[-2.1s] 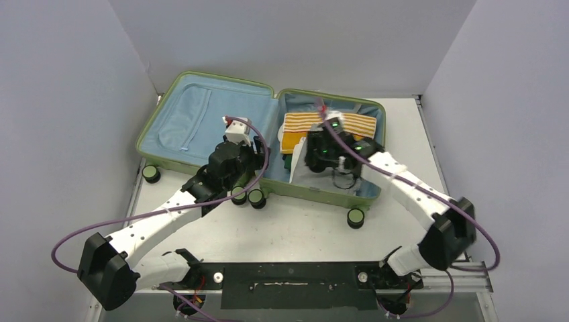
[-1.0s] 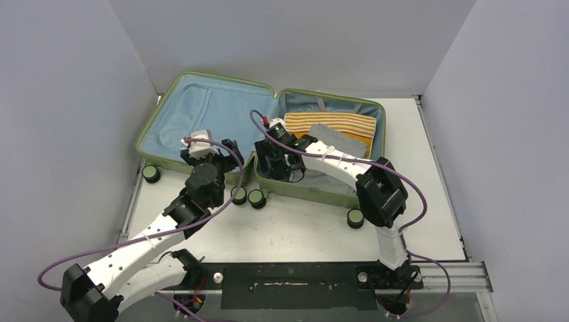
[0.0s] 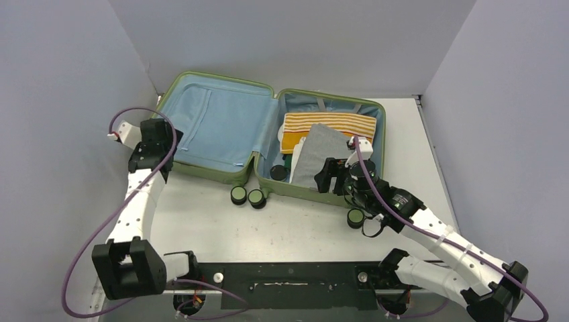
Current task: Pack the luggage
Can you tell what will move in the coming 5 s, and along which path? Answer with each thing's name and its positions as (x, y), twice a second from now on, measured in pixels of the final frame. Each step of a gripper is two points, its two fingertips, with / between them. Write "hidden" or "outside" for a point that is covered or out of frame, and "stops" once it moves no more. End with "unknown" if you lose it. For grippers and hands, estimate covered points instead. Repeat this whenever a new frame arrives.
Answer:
green hard-shell suitcase: (263, 140) (263, 140) (263, 139) (264, 138) (267, 131) (272, 122) (293, 118) (308, 117) (313, 120) (317, 128) (320, 138)
robot's left gripper: (161, 160)/(173, 136) (150, 163)/(160, 141) (155, 157)/(159, 152) (156, 148)/(156, 148) (161, 128)/(162, 128) (187, 111)/(190, 111) (248, 119)/(251, 120) (286, 141)/(287, 142) (266, 155)/(293, 177) (245, 162)/(272, 184) (245, 164)/(273, 179)
robot's right gripper: (315, 176)/(335, 175) (321, 180)/(341, 180) (324, 181)/(344, 182) (322, 178)/(342, 179) (317, 169)/(338, 170) (310, 109)/(331, 113) (278, 70)/(286, 82) (289, 69)/(290, 74) (327, 105)/(331, 108) (357, 132)/(371, 142) (367, 155)/(386, 170)

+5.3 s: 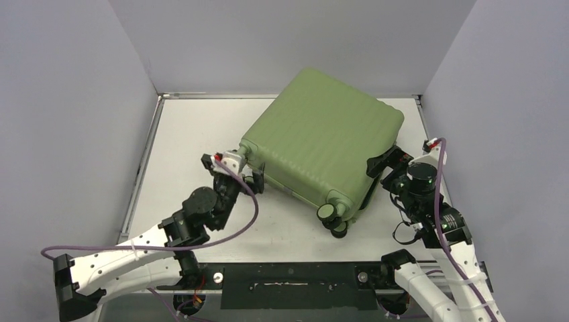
green hard-shell suitcase: (322, 144) (322, 144) (320, 142) (314, 137) (315, 135) (318, 133) (321, 132) (330, 128) (339, 125) stops
robot's left gripper: (233, 152)/(263, 160) (226, 133)/(246, 125) (248, 142)/(259, 138) (252, 156)/(264, 155) (250, 172)/(272, 175) (197, 164)/(224, 158) (190, 170)/(217, 162) (194, 171)/(222, 164) (209, 144)/(233, 134) (224, 103)/(237, 92) (249, 76)/(264, 71)
robot's right gripper: (367, 159)/(389, 171) (360, 155)/(383, 169) (354, 138)/(377, 150) (341, 111)/(364, 115) (290, 110)/(315, 107) (253, 178)/(278, 165) (262, 188)/(283, 181) (299, 178)/(309, 177) (335, 163)/(361, 169) (384, 121)/(401, 142) (374, 131)/(389, 152)

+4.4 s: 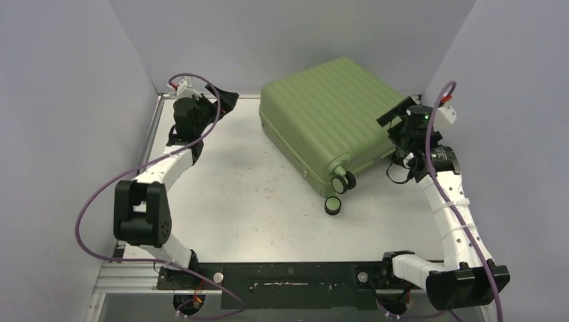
green hard-shell suitcase: (339, 125) (339, 125) (338, 126) (334, 132) (327, 132) (326, 130) (326, 126) (323, 124) (322, 124) (323, 124) (332, 132)
robot's left gripper: (222, 105)/(237, 94) (245, 78)/(259, 72) (266, 88)/(280, 87) (254, 112)/(261, 112) (256, 165)/(260, 165) (220, 119)/(239, 114) (243, 115)/(258, 112) (252, 150)/(268, 152) (209, 125)/(232, 120) (213, 127)/(234, 120) (227, 144)/(247, 144)
robot's right gripper: (380, 116)/(399, 137) (375, 131)/(390, 152) (363, 131)/(379, 150) (363, 136)/(381, 152) (357, 132)/(377, 146) (354, 138)/(373, 153) (349, 134)/(364, 150) (339, 133)/(358, 145) (317, 173)/(340, 169) (327, 181)/(337, 178) (335, 191)/(348, 190)

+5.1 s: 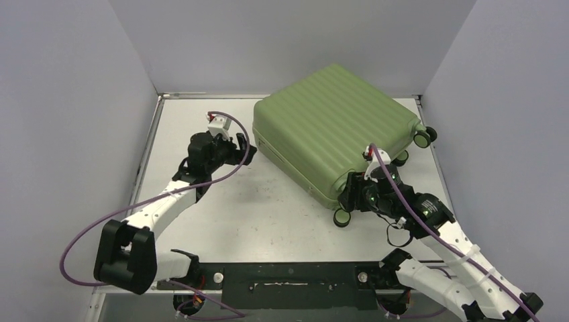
green hard-shell suitcase: (335, 134) (341, 139) (342, 139) (342, 139) (340, 141) (338, 143) (341, 150) (344, 156) stops
robot's left gripper: (238, 146)/(255, 148) (253, 141)/(263, 145) (261, 144)/(268, 147) (267, 144)/(267, 144) (259, 147)/(259, 147) (262, 161)/(262, 161) (272, 185)/(272, 185) (289, 199)/(289, 199) (273, 194)/(273, 194) (255, 191)/(255, 191) (258, 195)/(272, 202)
robot's right gripper: (340, 197)/(353, 195) (344, 202)/(358, 201) (344, 202)/(358, 201) (342, 201)/(358, 200) (346, 179)/(371, 187) (354, 158)/(376, 171) (350, 155)/(373, 167) (342, 161)/(367, 168) (332, 164)/(357, 167) (327, 164)/(351, 164) (326, 164)/(351, 164)

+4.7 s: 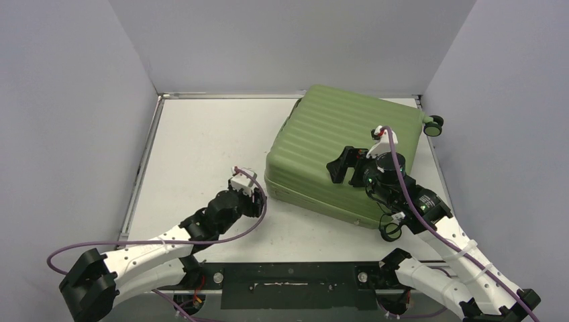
robot's left gripper: (254, 192)/(265, 196) (264, 196)/(277, 204) (270, 187)/(282, 194) (277, 191)/(277, 192) (270, 191)/(270, 191) (252, 183)/(252, 183) (236, 156)/(255, 157) (236, 147)/(255, 147) stops
robot's right gripper: (327, 164)/(351, 164) (325, 164)/(350, 163) (326, 165)/(350, 164) (326, 165)/(350, 165) (327, 166)/(351, 166) (327, 165)/(351, 166) (352, 125)/(376, 138) (422, 117)/(431, 144) (434, 119)/(433, 145) (425, 111)/(423, 127) (424, 97)/(422, 112)

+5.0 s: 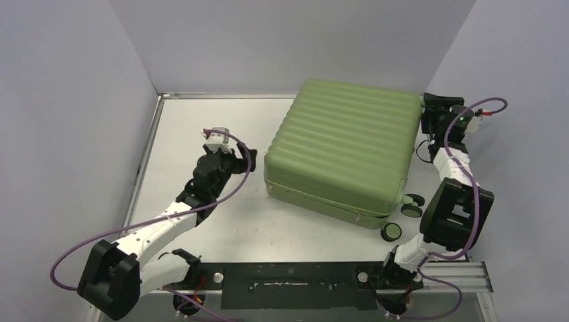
robot's left gripper: (235, 150)/(255, 150) (232, 149)/(252, 149) (232, 149)/(251, 149) (236, 152)/(256, 153) (230, 165)/(251, 169) (255, 185)/(271, 195) (262, 183)/(275, 192) (268, 184)/(275, 188) (273, 189)/(273, 189) (263, 183)/(263, 183) (249, 174)/(255, 176)
robot's right gripper: (424, 94)/(422, 109) (422, 64)/(420, 74) (432, 84)/(429, 94) (427, 97)/(425, 108) (424, 98)/(421, 109) (423, 99)/(420, 110) stops

